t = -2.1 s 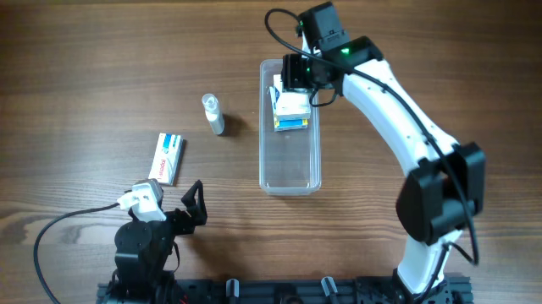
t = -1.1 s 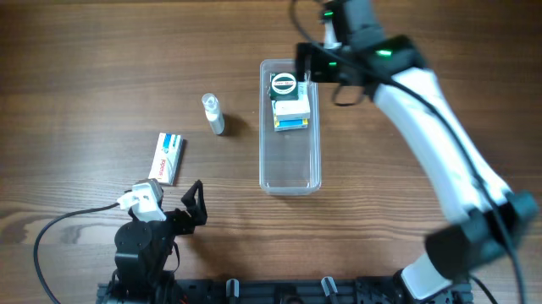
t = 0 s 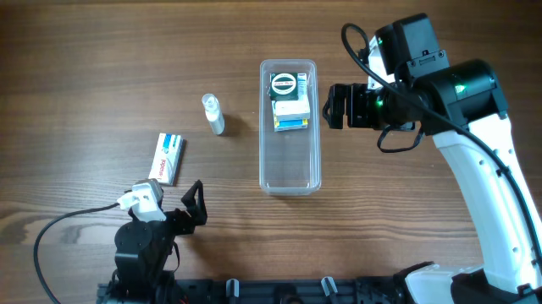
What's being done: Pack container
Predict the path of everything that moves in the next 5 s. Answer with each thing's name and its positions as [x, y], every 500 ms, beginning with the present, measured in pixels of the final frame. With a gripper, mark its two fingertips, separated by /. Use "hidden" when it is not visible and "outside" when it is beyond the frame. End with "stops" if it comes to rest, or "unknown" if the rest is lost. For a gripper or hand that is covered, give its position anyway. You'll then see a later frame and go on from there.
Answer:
robot's left gripper: [163, 189]/[200, 183] [163, 189]/[200, 183] [163, 189]/[200, 183] [165, 179]/[202, 176] [133, 173]/[184, 173] [149, 157]/[194, 151] [156, 154]/[198, 149] [149, 158]/[189, 150] [152, 157]/[190, 153] [154, 163]/[192, 159] [158, 164]/[190, 162]
robot's right gripper: [326, 113]/[373, 114] [347, 110]/[398, 110] [358, 103]/[409, 107] [374, 108]/[427, 112] [363, 103]/[414, 108] stops

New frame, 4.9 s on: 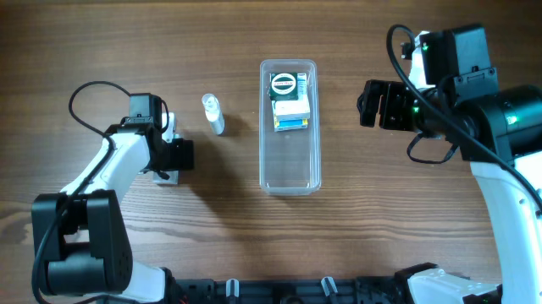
white Panadol box: [168, 159] [172, 158] [176, 134] [194, 119] [271, 134] [303, 150] [294, 158] stops
robot's left gripper: [157, 164]/[191, 162] [165, 160]/[183, 159] [166, 157]/[182, 155] [189, 121]/[207, 120] [317, 136]/[333, 140] [291, 147]/[311, 146] [295, 143]/[319, 143] [183, 98]/[221, 86] [197, 113]/[230, 108] [201, 114]/[231, 111] [210, 113]/[220, 112]

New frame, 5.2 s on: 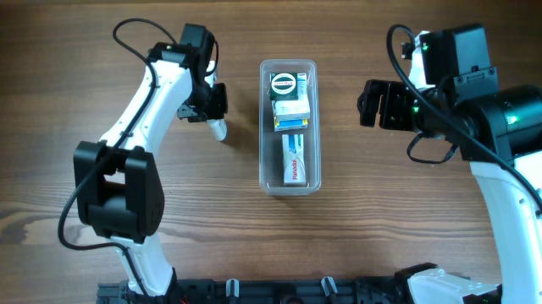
small white bottle: [214, 121] [275, 130] [310, 134] [311, 133] [311, 134] [312, 135] [315, 134] [314, 134] [314, 134] [313, 135] [305, 139]
robot's left gripper: [209, 118]/[221, 117] [280, 111]/[296, 114] [292, 115]/[318, 118] [304, 120]/[331, 123] [309, 124]/[325, 126] [305, 127]/[318, 129] [293, 126]/[313, 129] [313, 117]/[337, 121] [308, 121]/[331, 124] [310, 122]/[322, 124] [302, 128]/[313, 130]

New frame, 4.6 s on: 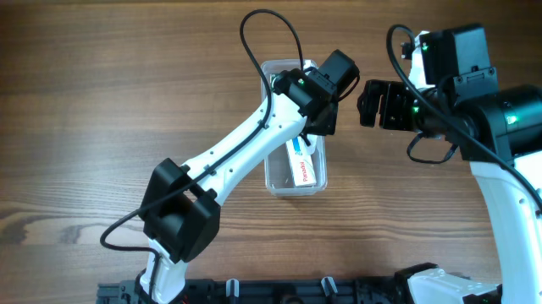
small white bottle: [313, 135] [303, 140] [295, 145] [289, 150] [283, 153] stops
robot's left gripper: [308, 122]/[320, 124] [298, 128]/[309, 130] [284, 135]/[296, 137] [281, 140]/[293, 142] [281, 143]/[295, 145] [262, 124]/[305, 129] [169, 142]/[229, 146] [166, 190]/[216, 195] [185, 161]/[228, 175] [149, 156]/[196, 166] [149, 150]/[196, 161]

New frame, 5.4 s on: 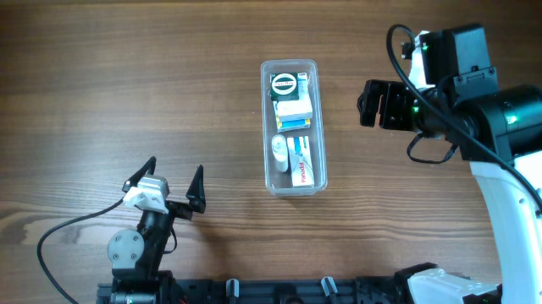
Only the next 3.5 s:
robot's right gripper: [361, 102]/[412, 107] [361, 102]/[412, 107] [373, 106]/[426, 110] [482, 154]/[540, 176] [428, 155]/[474, 164] [399, 150]/[436, 151] [384, 157]/[427, 153] [384, 157]/[427, 153]

